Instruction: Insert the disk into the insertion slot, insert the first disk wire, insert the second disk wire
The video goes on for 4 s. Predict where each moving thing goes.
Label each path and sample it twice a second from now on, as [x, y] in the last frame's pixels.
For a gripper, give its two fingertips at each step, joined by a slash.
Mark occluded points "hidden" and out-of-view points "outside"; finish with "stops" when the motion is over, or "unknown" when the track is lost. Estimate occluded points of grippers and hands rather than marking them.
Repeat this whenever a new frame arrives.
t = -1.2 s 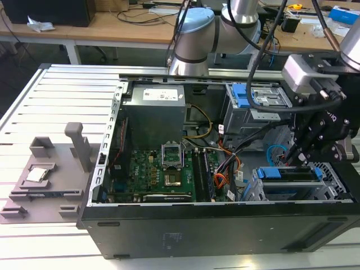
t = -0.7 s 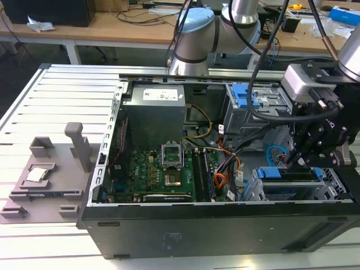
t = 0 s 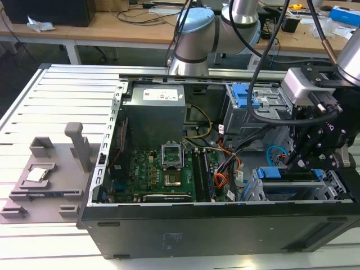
black robot gripper: [287, 168]/[290, 171] [287, 168]/[290, 171] [287, 168]/[290, 171] [287, 168]/[290, 171] [287, 169]/[290, 172] [287, 170]/[289, 173] [289, 167]/[291, 170] [292, 161]/[295, 164] [296, 155]/[299, 158]

